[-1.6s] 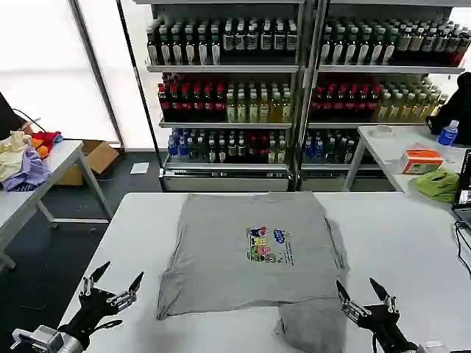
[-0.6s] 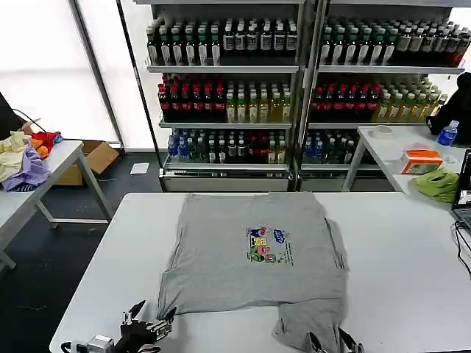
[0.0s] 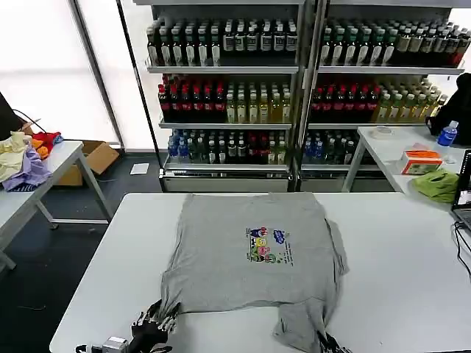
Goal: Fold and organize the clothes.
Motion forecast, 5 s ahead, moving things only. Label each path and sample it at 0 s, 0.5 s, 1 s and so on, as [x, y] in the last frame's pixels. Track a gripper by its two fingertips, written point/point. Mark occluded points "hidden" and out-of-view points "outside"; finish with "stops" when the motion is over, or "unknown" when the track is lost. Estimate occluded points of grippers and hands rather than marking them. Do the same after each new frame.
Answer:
gray printed shirt: [258, 259] [255, 264] [253, 269] [252, 260] [250, 252] [249, 243] [249, 243] [249, 243] [249, 244] [247, 257] [247, 283]
robot's left gripper: [173, 305]/[173, 305] [172, 308]/[172, 308] [156, 311]/[156, 311] [160, 280]/[160, 280] [160, 245]/[184, 248] [147, 238]/[171, 240] [154, 259]/[177, 262] [168, 265]/[169, 265] [168, 271]/[168, 271] [164, 291]/[164, 292] [137, 311]/[163, 321]
robot's right gripper: [321, 336]/[321, 336] [327, 334]/[327, 334] [329, 339]/[329, 339] [328, 282]/[328, 282] [305, 249]/[331, 247] [313, 245]/[340, 244] [331, 271]/[331, 271] [322, 278]/[322, 278] [316, 277]/[316, 277] [323, 301]/[323, 301] [318, 320]/[348, 317]

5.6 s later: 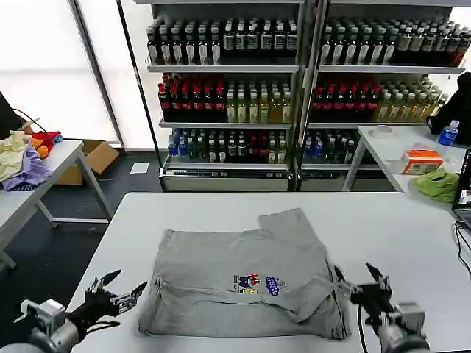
gray printed shirt: [245, 284] [245, 284] [245, 284] [245, 284] [245, 284] [245, 282] [245, 285] [243, 301] stops
robot's left gripper: [125, 267]/[150, 278] [154, 243]/[173, 251] [163, 230]/[181, 237] [179, 236]/[179, 236] [178, 236]/[179, 236] [176, 227]/[176, 227] [169, 236]/[169, 237] [138, 276]/[160, 290] [124, 286]/[149, 298] [135, 289]/[162, 292] [153, 297]/[155, 297]
robot's right gripper: [328, 247]/[356, 244] [304, 219]/[325, 215] [293, 211]/[312, 209] [290, 213]/[290, 213] [283, 212]/[283, 212] [295, 199]/[295, 199] [310, 224]/[310, 224] [317, 280]/[327, 279] [320, 274]/[348, 271] [339, 265]/[367, 262] [342, 268]/[370, 265]

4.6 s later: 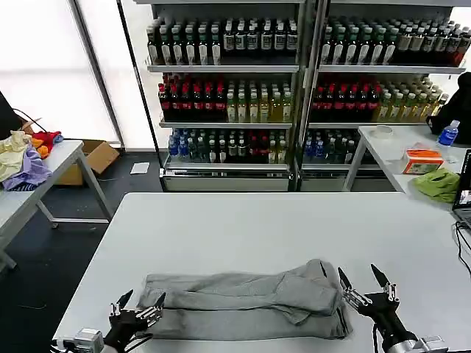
gray printed shirt: [243, 304] [244, 304] [245, 304] [212, 302] [199, 298] [187, 294] [177, 291] [180, 296] stops
robot's left gripper: [139, 290]/[166, 292] [156, 299]/[156, 299] [162, 302]/[162, 302] [121, 279]/[122, 279] [53, 246]/[53, 246] [118, 233]/[118, 233] [185, 267]/[185, 267] [202, 281]/[226, 287] [156, 237]/[182, 240] [130, 263]/[156, 263] [150, 279]/[151, 279]
robot's right gripper: [340, 265]/[368, 263] [344, 267]/[372, 264] [351, 266]/[380, 264] [354, 264]/[382, 263] [354, 270]/[382, 270] [352, 278]/[381, 279] [352, 281]/[381, 283] [351, 281]/[380, 282] [346, 279]/[374, 280] stops

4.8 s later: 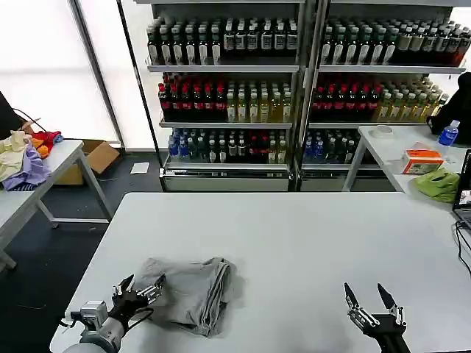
gray printed shirt: [181, 296] [184, 296] [165, 289] [115, 271] [82, 260] [137, 275] [202, 274] [210, 275] [205, 274] [221, 274] [247, 273]
robot's left gripper: [138, 274]/[164, 274] [152, 285]/[152, 285] [153, 280]/[153, 280] [111, 257]/[111, 257] [60, 229]/[60, 229] [173, 263]/[173, 263] [232, 266]/[255, 263] [217, 234]/[237, 227] [170, 216]/[190, 208] [157, 215]/[177, 207] [146, 219]/[166, 211]
robot's right gripper: [345, 280]/[374, 281] [346, 279]/[374, 280] [345, 281]/[373, 282] [344, 280]/[373, 281] [351, 274]/[380, 276] [356, 272]/[385, 275] [329, 280]/[357, 282] [270, 271]/[294, 272] [234, 269]/[234, 269] [240, 272]/[240, 272] [273, 269]/[295, 267]

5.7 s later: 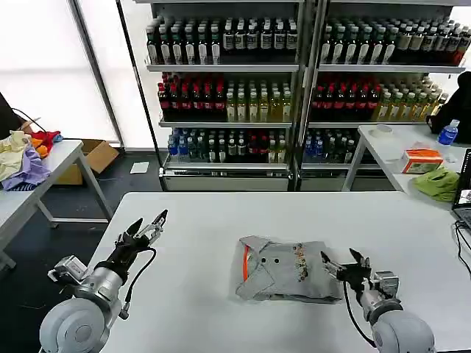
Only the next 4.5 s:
robot's left gripper: [145, 217]/[166, 210] [144, 219]/[166, 213] [141, 227]/[163, 222] [142, 225]/[165, 221] [140, 228]/[163, 224] [140, 225]/[164, 221] [139, 233]/[165, 232] [134, 241]/[163, 244] [132, 246]/[162, 251] [123, 245]/[154, 251]
robot's right gripper: [321, 250]/[346, 247] [296, 237]/[322, 234] [291, 265]/[315, 263] [283, 238]/[309, 236] [278, 253]/[302, 251] [309, 219]/[337, 219] [348, 230]/[377, 230] [348, 251]/[378, 250] [346, 255]/[376, 253] [344, 254]/[375, 252]

